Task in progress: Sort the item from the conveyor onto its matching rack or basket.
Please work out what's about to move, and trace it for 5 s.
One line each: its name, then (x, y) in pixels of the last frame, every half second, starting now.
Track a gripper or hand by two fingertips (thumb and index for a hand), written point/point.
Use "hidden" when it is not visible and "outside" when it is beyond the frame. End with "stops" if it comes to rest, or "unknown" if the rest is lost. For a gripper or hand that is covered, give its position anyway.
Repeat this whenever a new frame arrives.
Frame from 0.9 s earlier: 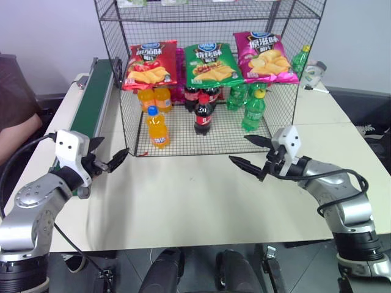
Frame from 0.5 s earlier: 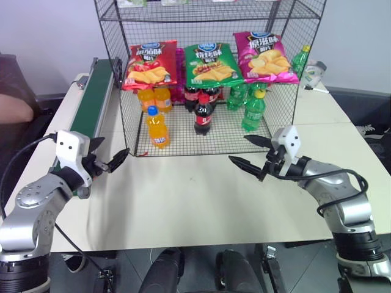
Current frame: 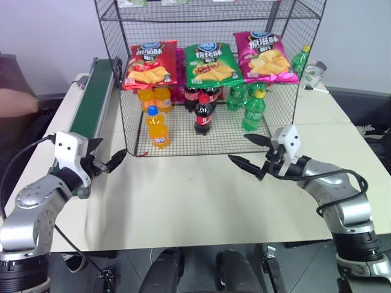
orange soda bottle with blue cap: (158, 128) (158, 128) (141, 119) (55, 76) (63, 74) (74, 84) (69, 99) (62, 115) (51, 135) (45, 155) (35, 129)
left gripper: (103, 139)/(127, 149) (101, 138)/(126, 147) (99, 137)/(124, 146) (97, 138)/(123, 145) (72, 131)/(101, 134) (38, 136)/(72, 134) (28, 140)/(65, 137) (26, 143)/(63, 139) (26, 143)/(62, 140) (32, 141)/(57, 139) (24, 114)/(50, 112)
right gripper: (228, 155)/(243, 135) (225, 154)/(240, 134) (222, 153)/(238, 133) (220, 155)/(236, 135) (213, 155)/(229, 134) (208, 156)/(223, 135) (206, 157)/(221, 135) (204, 157)/(219, 135) stops
human hand: outside outside (130, 94)/(145, 96) (32, 47)/(50, 44) (41, 56)/(55, 54) (31, 61)/(49, 58) outside outside outside outside outside

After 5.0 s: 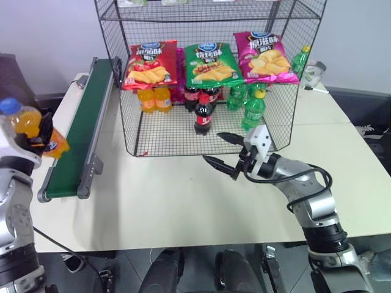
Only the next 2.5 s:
orange soda bottle with blue cap: (35, 129) (137, 127) (159, 128) stops
left gripper: (24, 114)/(50, 112) (126, 117)/(152, 119) (152, 118)/(169, 118) (147, 117)/(171, 116) (126, 121)/(151, 125) (99, 126)/(126, 136)
right gripper: (202, 156)/(216, 134) (206, 154)/(221, 132) (211, 152)/(227, 131) (213, 151)/(229, 131) (213, 154)/(229, 133) (213, 157)/(229, 135)

